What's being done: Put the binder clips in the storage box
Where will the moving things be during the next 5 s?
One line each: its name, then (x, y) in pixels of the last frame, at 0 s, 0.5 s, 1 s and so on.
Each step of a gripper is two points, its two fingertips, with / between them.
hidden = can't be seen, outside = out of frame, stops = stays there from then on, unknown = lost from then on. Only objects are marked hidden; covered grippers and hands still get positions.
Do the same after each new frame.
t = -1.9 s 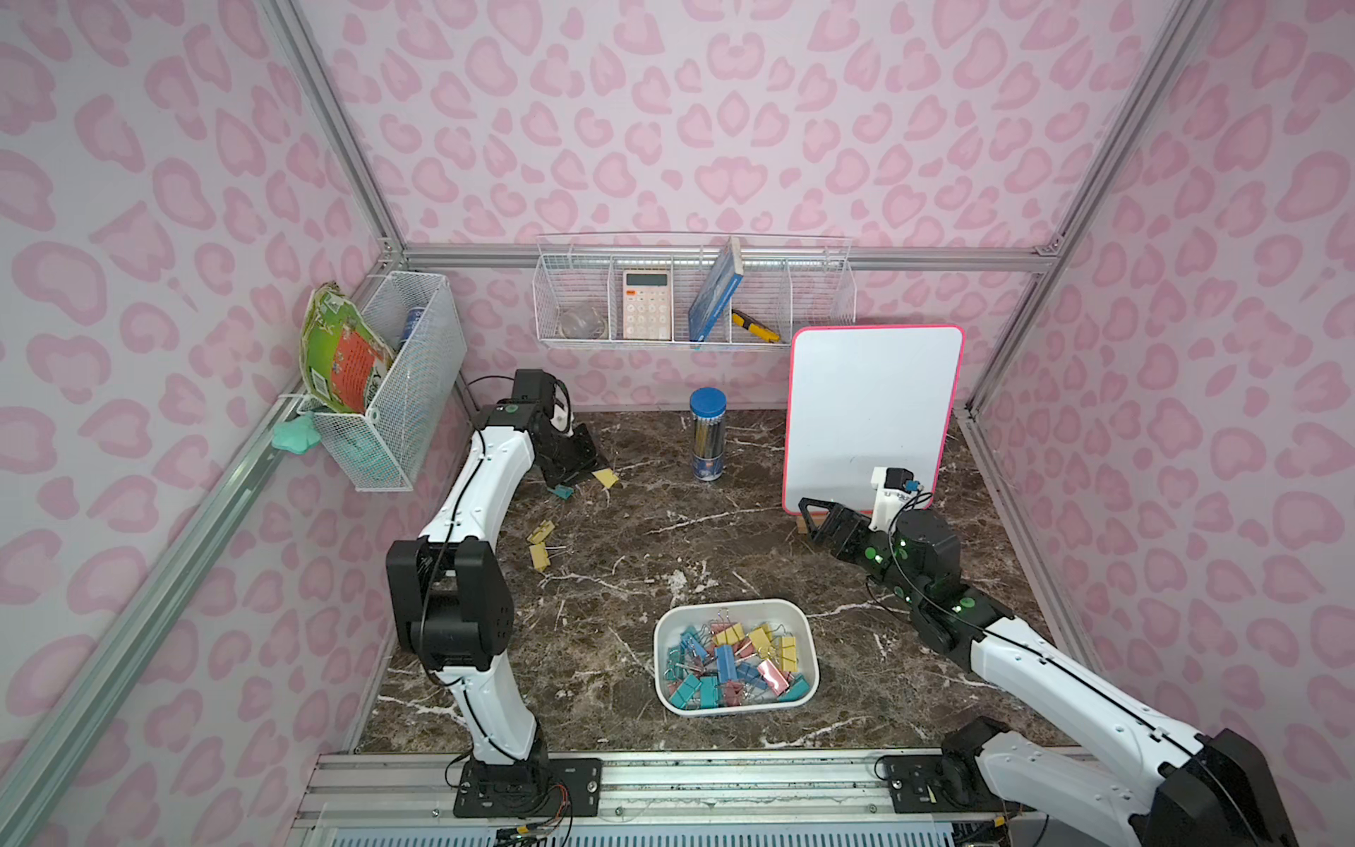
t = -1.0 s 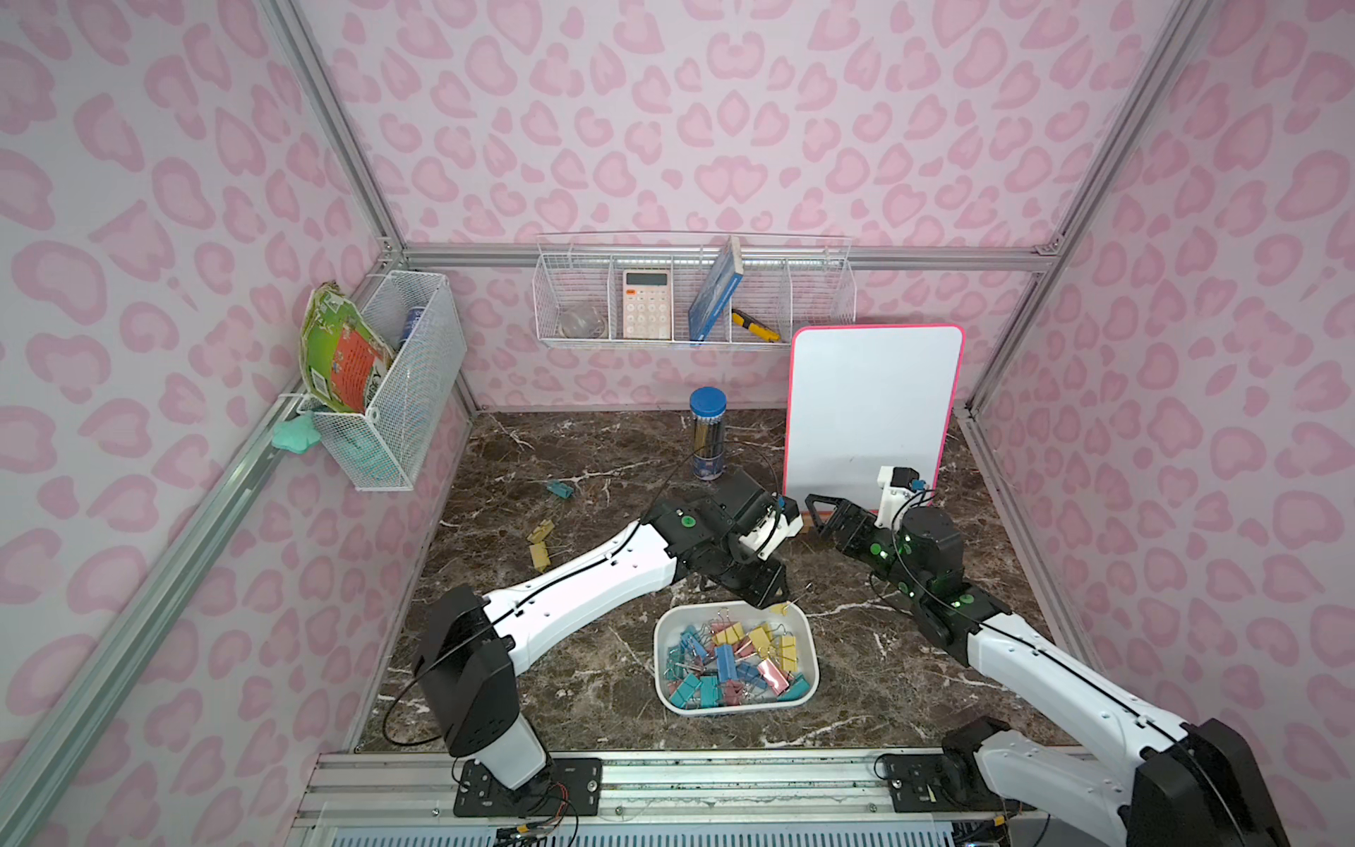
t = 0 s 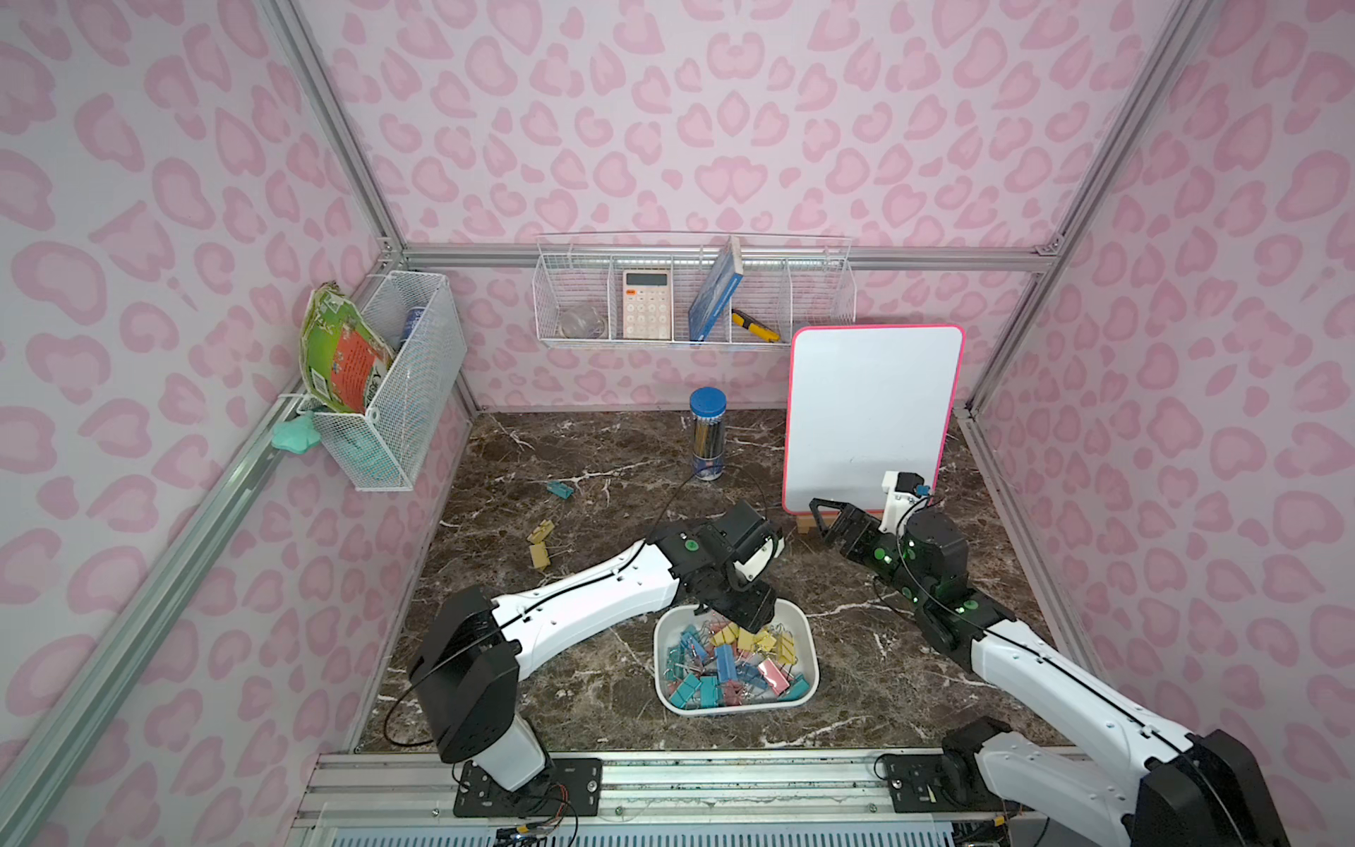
teal binder clip: (561, 489) hidden (561, 489) (576, 482) (591, 474) (649, 475) (708, 476) (711, 502) (699, 534) (691, 559) (692, 559)
robot's left gripper: (745, 603)/(771, 618) (617, 497)/(644, 493) (540, 494)/(561, 475) (550, 492)/(558, 482) (584, 469)/(585, 467) (695, 481)/(695, 480) (705, 478)/(705, 477) (701, 486)/(710, 453) (646, 487)/(674, 465) (620, 505)/(655, 489) (610, 510)/(648, 493)
robot's right gripper: (813, 502)/(846, 518) (814, 503)/(846, 519) (819, 506)/(851, 521) (820, 508)/(851, 524) (763, 508)/(797, 509) (691, 518)/(734, 492) (709, 484)/(739, 469) (717, 477)/(734, 468) (733, 532)/(750, 525) (682, 538)/(708, 530) (689, 537)/(691, 537)

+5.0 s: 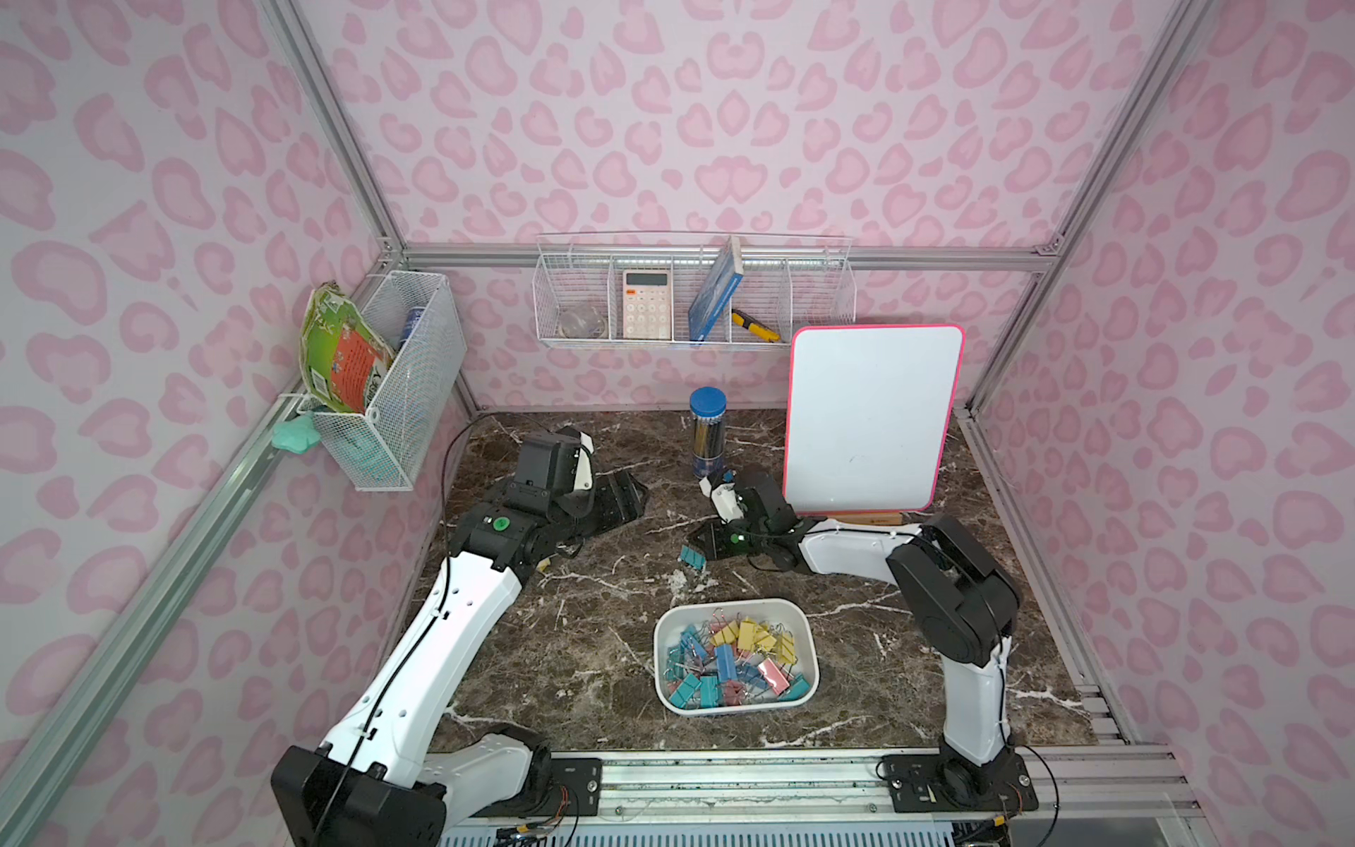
teal binder clip: (692, 559) (718, 599) (744, 638) (771, 678) stops
yellow binder clip: hidden hidden hidden (540, 531) (538, 531) hidden (696, 538) (735, 651) stops
robot's left gripper: (610, 510)/(648, 493) (524, 534)/(564, 493) (509, 551)/(540, 520) (532, 529)/(549, 518) (531, 533)/(548, 529) (534, 520)/(535, 519) (723, 569)/(724, 570) (721, 665)/(725, 667) (623, 553)/(640, 550) (522, 553)/(552, 535) (524, 569)/(553, 554)
robot's right gripper: (689, 537)/(691, 537) (739, 607)/(740, 606) (751, 543)/(781, 538) (739, 538)/(766, 535) (745, 533)/(771, 530) (746, 531)/(773, 529) (800, 491)/(830, 499) (822, 494)/(850, 506) (821, 492)/(849, 504) (801, 499)/(829, 504) (799, 501)/(827, 502)

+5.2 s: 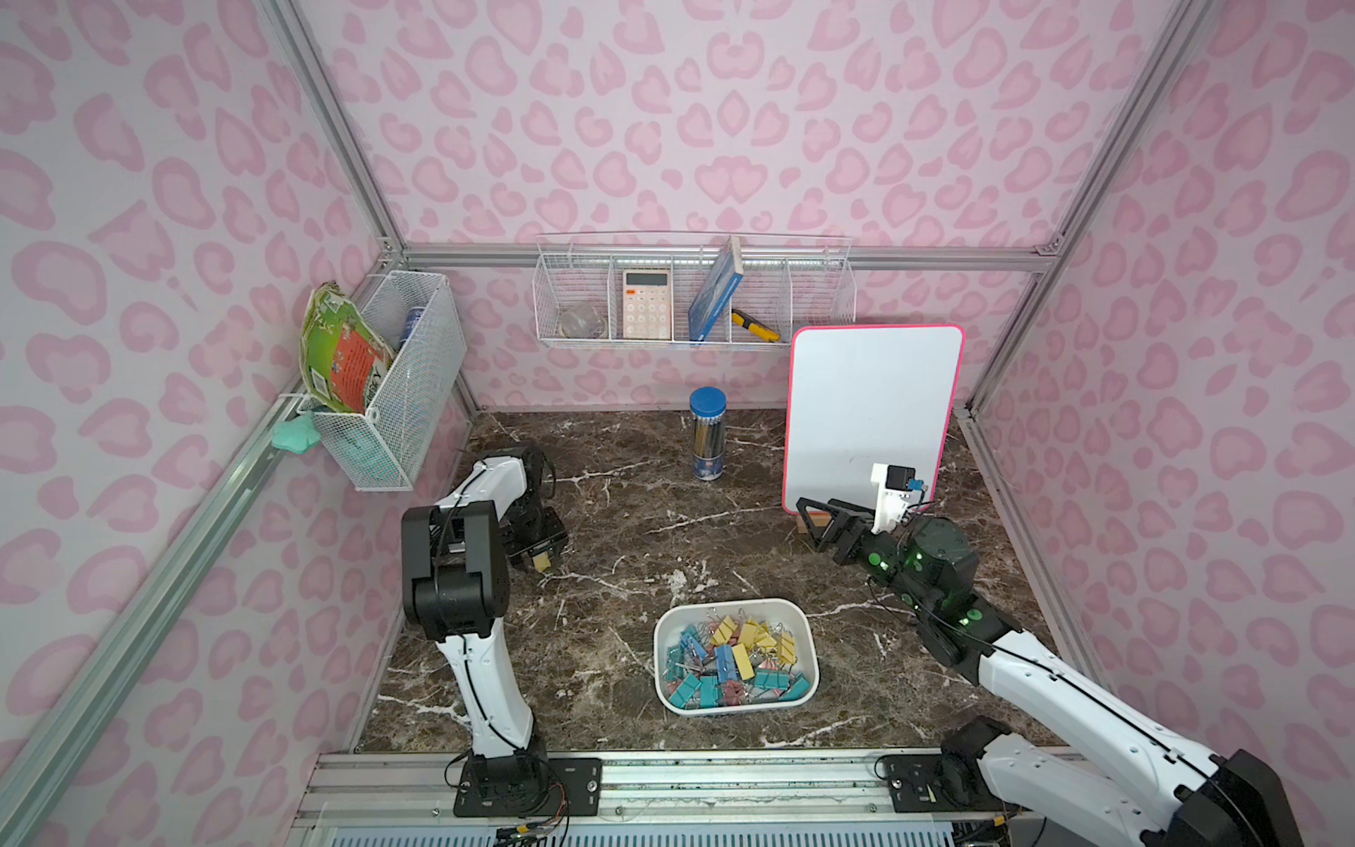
yellow binder clip: (540, 559) (529, 567) (527, 567) (527, 567) (525, 569) (519, 572) (514, 574) (555, 584) (662, 608) (716, 626) (689, 634)
robot's left gripper: (528, 571)/(556, 557) (519, 571)/(538, 563) (518, 567)/(539, 555) (535, 549)/(566, 554) (518, 552)/(550, 571) (514, 564)/(543, 585) (505, 556)/(529, 567) (520, 564)/(520, 564) (612, 521)/(615, 522) (716, 630)/(719, 633) (683, 628)/(686, 632)
robot's right gripper: (800, 501)/(828, 502) (807, 501)/(835, 503) (809, 499)/(836, 502) (806, 498)/(831, 502) (794, 476)/(818, 477) (788, 478)/(812, 480) (786, 478)/(809, 482) (787, 479)/(809, 482) (802, 473)/(824, 478) (820, 476)/(847, 478) (820, 481)/(847, 485)

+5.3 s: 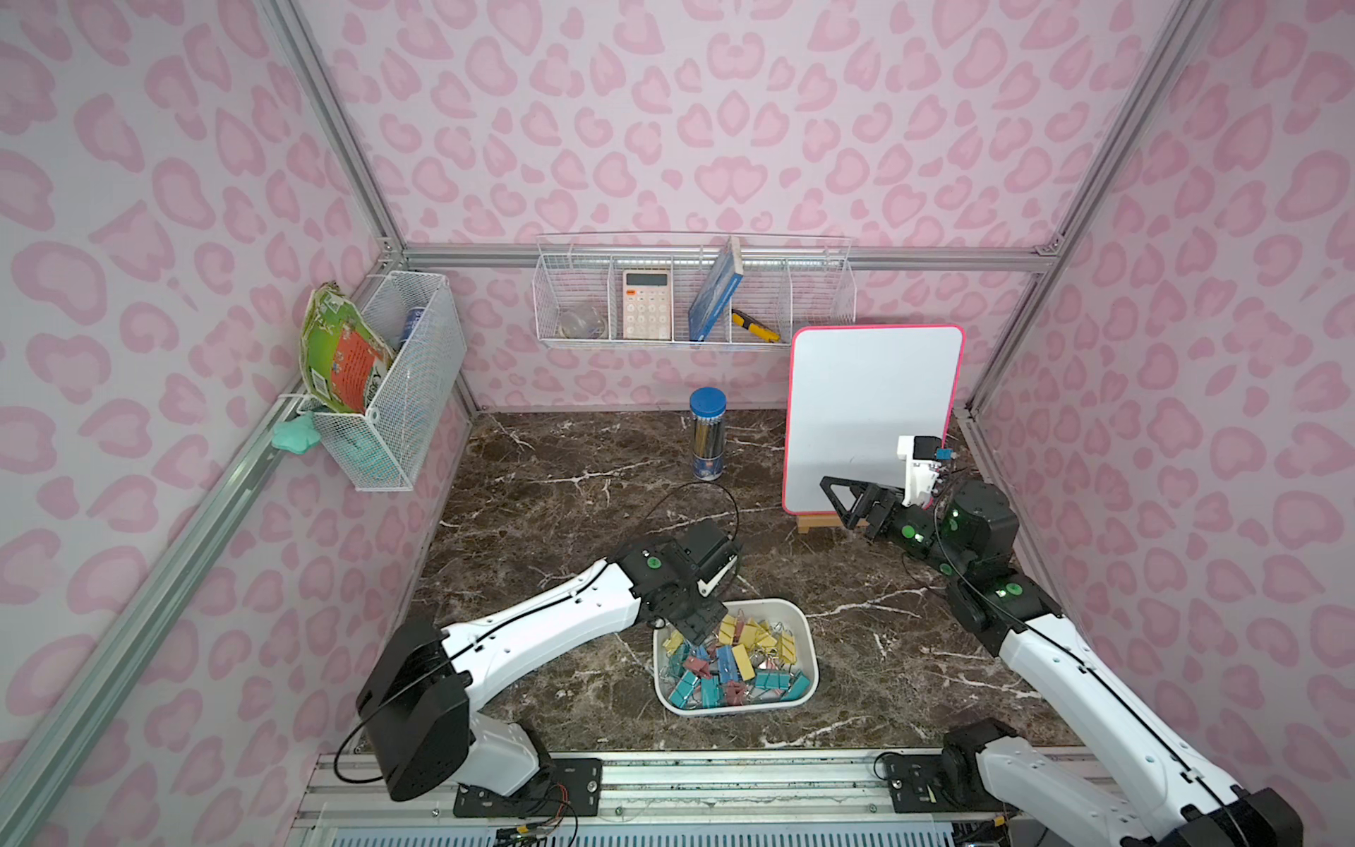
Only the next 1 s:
robot's left gripper: (678, 590)/(709, 620) (522, 533)/(583, 526) (488, 565)/(541, 548)
robot's right gripper: (824, 480)/(851, 484) (906, 522)/(961, 540) (920, 524)/(977, 540)

